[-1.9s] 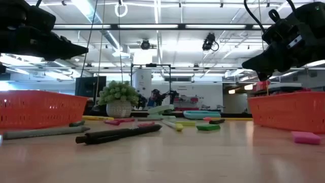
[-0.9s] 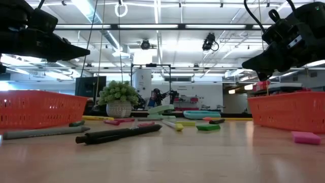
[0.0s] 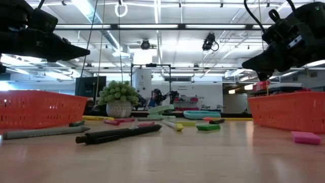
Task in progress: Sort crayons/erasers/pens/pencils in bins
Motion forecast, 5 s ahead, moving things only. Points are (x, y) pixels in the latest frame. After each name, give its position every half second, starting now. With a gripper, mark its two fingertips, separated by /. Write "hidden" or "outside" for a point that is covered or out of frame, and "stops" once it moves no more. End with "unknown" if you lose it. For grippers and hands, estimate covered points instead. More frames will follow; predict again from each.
robot's left gripper: (90, 53)/(89, 53) (90, 53)/(89, 53) (90, 52)/(89, 53) (90, 53)/(89, 51) (90, 49)/(89, 46) (92, 26)/(91, 22) (118, 12)/(118, 9) outside (93, 51)/(94, 51) (62, 89)/(62, 88) (65, 104)/(64, 105)
robot's right gripper: (241, 66)/(241, 66) (241, 66)/(241, 66) (241, 66)/(241, 66) (241, 66)/(241, 66) (240, 67)/(239, 67) (225, 36)/(225, 36) (197, 14)/(198, 14) outside (193, 6)/(193, 6) (200, 29)/(200, 29) (202, 49)/(202, 49)

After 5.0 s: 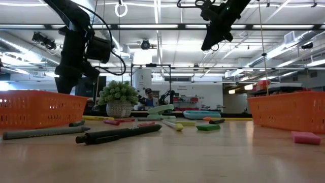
robot's left gripper: (65, 104)/(64, 105) (67, 112)/(63, 113) (63, 116)/(60, 116) (67, 117)/(64, 117) (60, 121)/(58, 121) (67, 113)/(66, 113) (88, 89)/(88, 89) (59, 103)/(58, 102) (59, 115)/(53, 115) (66, 112)/(60, 112) (58, 110)/(49, 110)
robot's right gripper: (202, 49)/(202, 49) (201, 50)/(201, 50) (201, 50)/(201, 50) (201, 50)/(201, 50) (201, 49)/(201, 49) (204, 49)/(204, 49) (207, 46)/(207, 46) (211, 45)/(211, 45) stops

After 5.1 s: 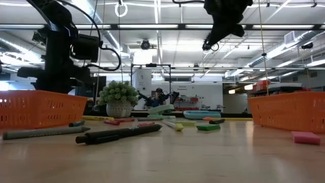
dark slim pen: hidden hidden hidden hidden hidden hidden hidden (87, 91) (93, 63) (79, 47) (36, 35)
robot's left gripper: (60, 110)/(52, 110) (71, 110)/(66, 110) (63, 117)/(57, 118) (58, 123)/(52, 124) (57, 123)/(53, 124) (59, 121)/(57, 121) (73, 113)/(71, 114) (91, 88)/(90, 88) (107, 58)/(108, 57) (82, 51)/(85, 50) (51, 43)/(54, 42)
robot's right gripper: (209, 45)/(209, 45) (207, 44)/(208, 44) (208, 42)/(208, 42) (208, 42)/(208, 42) (208, 42)/(208, 42) (208, 40)/(208, 40) (208, 40)/(208, 40) (208, 40)/(208, 40) (208, 40)/(208, 40) (215, 30)/(215, 30) (218, 29)/(218, 29)

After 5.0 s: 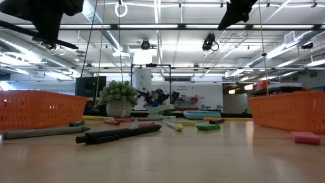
dark slim pen: (36, 35) (49, 60) (47, 74) (48, 89) hidden hidden hidden hidden hidden hidden hidden
red crayon: (146, 124) (146, 124) (146, 124) (146, 124) (146, 124) (146, 124) (147, 124) (149, 124) (151, 124) (153, 124) (157, 125)
robot's left gripper: (51, 43)/(54, 42) (62, 65)/(64, 65) (60, 78)/(62, 78) (55, 92)/(57, 92) (56, 101)/(58, 102) (53, 101)/(58, 102) (85, 63)/(90, 60) (127, 47)/(129, 44) (138, 58)/(138, 58) (146, 94)/(146, 94) (150, 119)/(150, 119)
robot's right gripper: (218, 29)/(218, 29) (218, 29)/(218, 29) (219, 29)/(219, 30) (221, 31)/(221, 31) (221, 31)/(221, 31) (224, 33)/(224, 33) (231, 33)/(231, 33) (251, 28)/(251, 29) (281, 10)/(281, 10) (283, 11)/(283, 11) (278, 11)/(278, 11)

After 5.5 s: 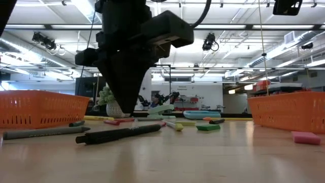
black click pen with white logo: (119, 134) (119, 134) (119, 134) (119, 134) (124, 135) (121, 134) (116, 132) (98, 90) (81, 67) (67, 59) (53, 70)
robot's left gripper: (125, 111)/(127, 111) (122, 116)/(125, 116) (136, 121)/(143, 120) (131, 127)/(142, 128) (127, 139)/(137, 141) (129, 141)/(133, 142) (129, 129)/(133, 130) (108, 92)/(111, 92) (82, 64)/(84, 65) (74, 64)/(75, 65) (63, 72)/(65, 73)
robot's right gripper: (281, 12)/(281, 12) (281, 13)/(281, 13) (281, 13)/(281, 13) (281, 13)/(281, 13) (281, 13)/(281, 13) (281, 13)/(281, 13) (281, 13)/(281, 13) (281, 13)/(281, 13) (281, 13)/(281, 13) (288, 8)/(288, 9) (286, 10)/(286, 10)

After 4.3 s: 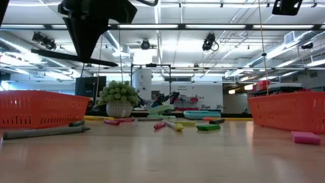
black click pen with white logo: (74, 57) (57, 63) (48, 81) hidden hidden hidden hidden hidden hidden hidden hidden
robot's left gripper: (82, 61)/(83, 62) (65, 65)/(66, 66) (54, 85)/(57, 86) (49, 96)/(52, 97) (40, 108)/(43, 110) (44, 96)/(50, 98) (87, 57)/(96, 54) (119, 4)/outside outside outside outside
robot's right gripper: (285, 10)/(285, 10) (288, 9)/(288, 9) (284, 11)/(284, 11) (285, 10)/(285, 11) (285, 10)/(285, 10) (280, 11)/(280, 11) (263, 8)/(262, 15) (233, 36)/(224, 44) (205, 76)/(193, 77) (218, 117)/(203, 115) (216, 125)/(202, 123)

